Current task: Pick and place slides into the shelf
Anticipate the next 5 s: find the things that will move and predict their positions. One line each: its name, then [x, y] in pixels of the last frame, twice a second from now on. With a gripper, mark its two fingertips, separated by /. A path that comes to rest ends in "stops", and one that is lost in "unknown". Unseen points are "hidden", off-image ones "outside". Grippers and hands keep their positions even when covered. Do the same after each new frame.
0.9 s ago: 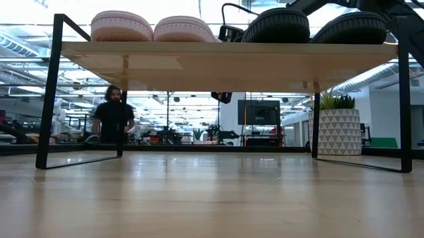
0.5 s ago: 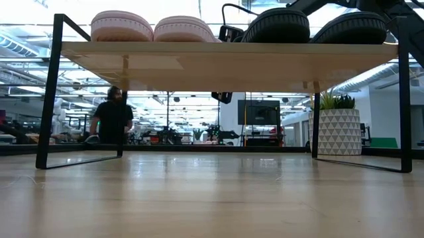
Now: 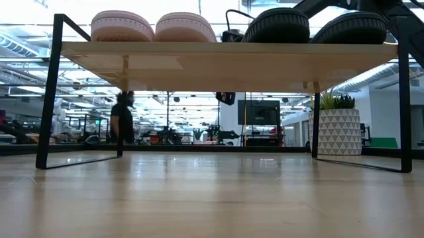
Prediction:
left gripper: outside outside outside outside outside outside outside [43, 46]/[52, 31] [54, 63]/[63, 49] [65, 79]/[73, 67] [69, 86]/[78, 74]
right gripper: [201, 57]/[218, 75] [208, 58]/[225, 75] outside outside outside outside outside [341, 13]/[355, 32] [342, 38]/[353, 54] [344, 64]/[352, 75] [344, 76]/[351, 86]

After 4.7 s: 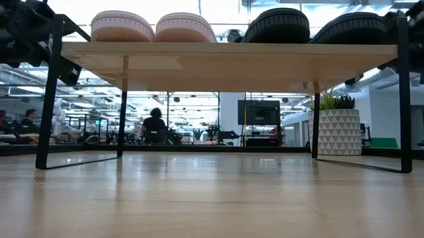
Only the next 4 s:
right gripper: [344, 74]/[351, 84] [344, 77]/[352, 88] [344, 81]/[352, 91] stops

